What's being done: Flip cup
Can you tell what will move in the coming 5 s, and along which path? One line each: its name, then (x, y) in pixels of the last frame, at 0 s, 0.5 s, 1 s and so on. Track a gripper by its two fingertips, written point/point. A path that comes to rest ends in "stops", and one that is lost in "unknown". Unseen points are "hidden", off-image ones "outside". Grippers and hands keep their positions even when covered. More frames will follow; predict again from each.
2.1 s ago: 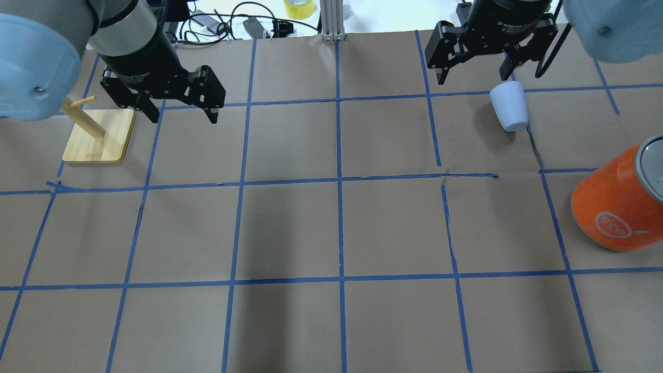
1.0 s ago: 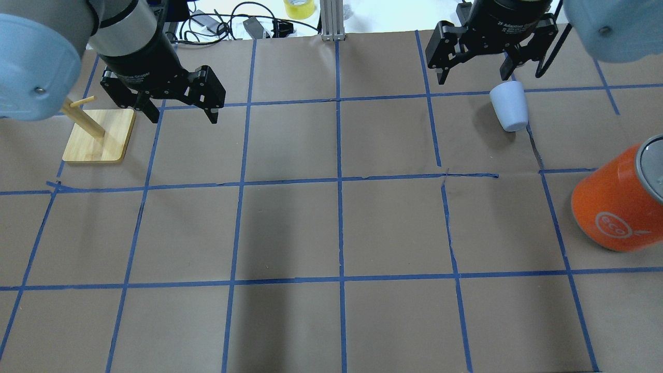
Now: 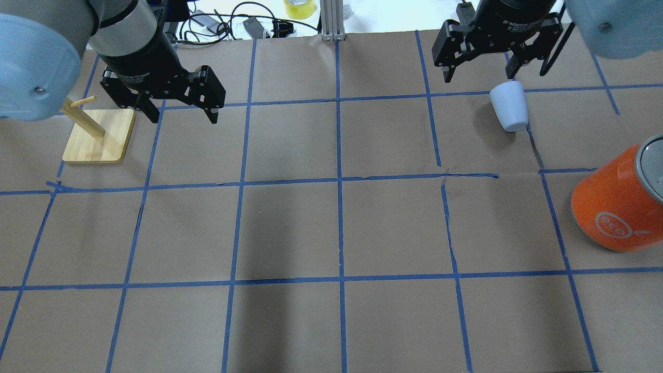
pale blue cup: (510, 106) (510, 106) (510, 106) (509, 105) (509, 104) (507, 104) (446, 109) (385, 114) (349, 132) (332, 147) (323, 154)
robot's right gripper: (452, 76)/(509, 73) (487, 63)/(536, 62) (502, 76)/(543, 74) (496, 97)/(530, 92) (492, 106)/(525, 102) (492, 104)/(519, 100) (452, 93)/(480, 87) (373, 111)/(398, 98) (325, 148)/(339, 124) (323, 164)/(324, 138) (317, 176)/(313, 150)

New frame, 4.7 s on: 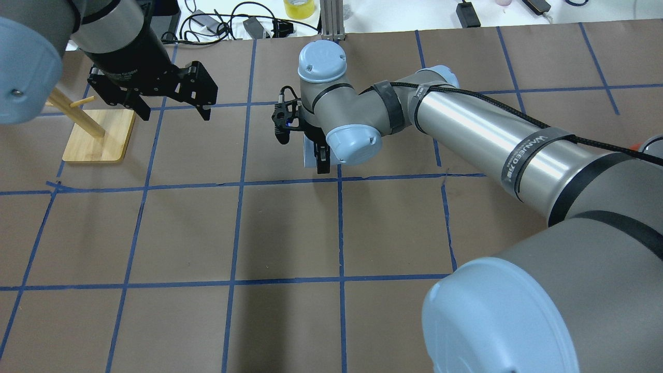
pale blue cup: (325, 152) (322, 156) (318, 159) stops
robot's left gripper: (151, 116)/(206, 115) (151, 117)/(206, 116) (152, 117)/(207, 116) (151, 117)/(206, 115) (153, 118)/(207, 114) (186, 124)/(229, 112) (237, 140)/(268, 124) (267, 150)/(290, 132) (285, 149)/(303, 130) (292, 155)/(309, 135) (304, 163)/(319, 144)
robot's right gripper: (321, 170)/(319, 144) (316, 176)/(312, 150) (315, 175)/(314, 144) (316, 161)/(316, 128) (335, 133)/(342, 94) (396, 112)/(416, 73) (438, 112)/(476, 84) (441, 109)/(495, 98) (451, 100)/(510, 95) (446, 86)/(504, 81) (446, 85)/(503, 81)

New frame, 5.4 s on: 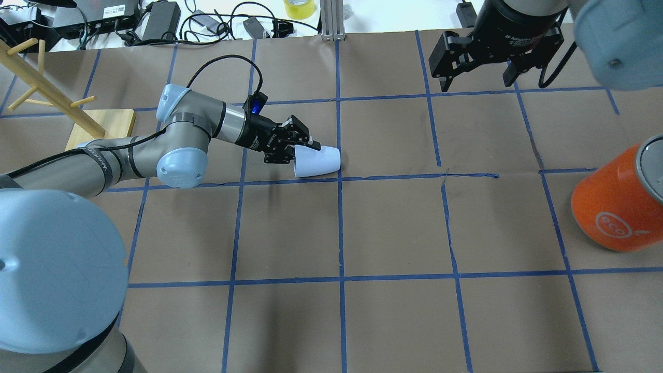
pale blue cup: (316, 161) (312, 146) (292, 124) (253, 117) (202, 118) (188, 117) stops
robot's left gripper: (312, 155)/(320, 146) (314, 142)/(316, 139) (303, 106)/(305, 103) (262, 111)/(264, 109) (213, 114)/(216, 114) (197, 114)/(200, 115) (198, 118)/(201, 118) (193, 114)/(204, 116) (175, 104)/(213, 107) (165, 115)/(216, 115) (144, 110)/(201, 108)

